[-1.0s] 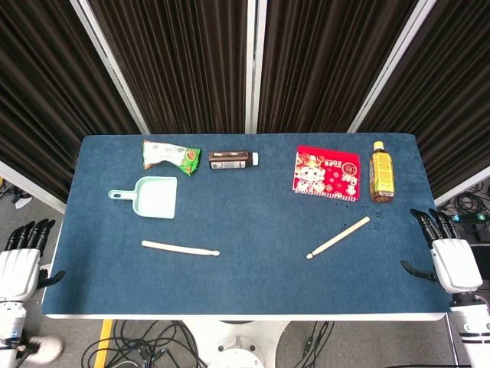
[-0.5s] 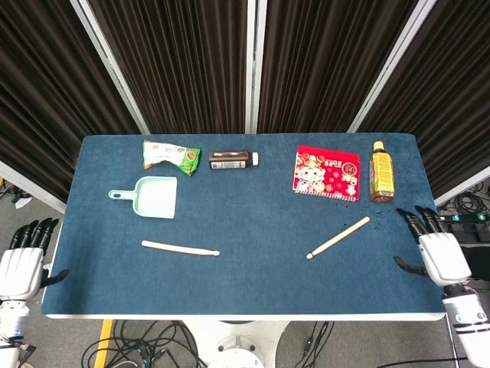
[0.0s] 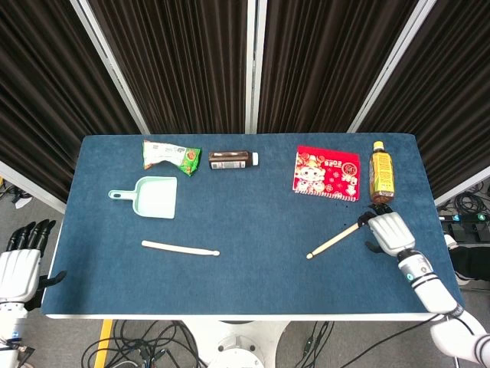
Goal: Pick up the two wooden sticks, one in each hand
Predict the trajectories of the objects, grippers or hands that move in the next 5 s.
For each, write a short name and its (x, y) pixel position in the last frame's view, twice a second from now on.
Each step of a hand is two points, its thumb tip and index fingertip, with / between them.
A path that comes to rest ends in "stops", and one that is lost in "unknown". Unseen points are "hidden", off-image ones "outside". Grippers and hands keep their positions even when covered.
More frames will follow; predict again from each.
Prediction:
wooden drumstick: (181, 248) (181, 248) (181, 248) (181, 248) (181, 248) (181, 249) (181, 250) (181, 250) (182, 249) (187, 238) (207, 212)
wooden drumstick: (338, 238) (338, 238) (335, 235) (340, 224) (354, 209) (361, 205) (361, 209) (361, 211) (361, 217) (349, 227) (299, 242)
left robot hand: (66, 272)/(55, 221) (66, 272)/(54, 221) (69, 271)/(58, 219) (98, 262)/(97, 223) (134, 253)/(143, 227) (151, 251)/(164, 228) (157, 251)/(171, 231) (157, 251)/(171, 232) (158, 251)/(170, 233) (167, 246)/(170, 233) (184, 232)/(184, 219)
right robot hand: (366, 243)/(358, 224) (353, 235)/(345, 220) (351, 233)/(344, 221) (358, 224)/(353, 212) (374, 212)/(371, 199) (381, 209)/(379, 197) (380, 213)/(377, 201) (380, 215)/(377, 204) (379, 221)/(376, 211) (364, 231)/(362, 222) (314, 245)/(310, 236)

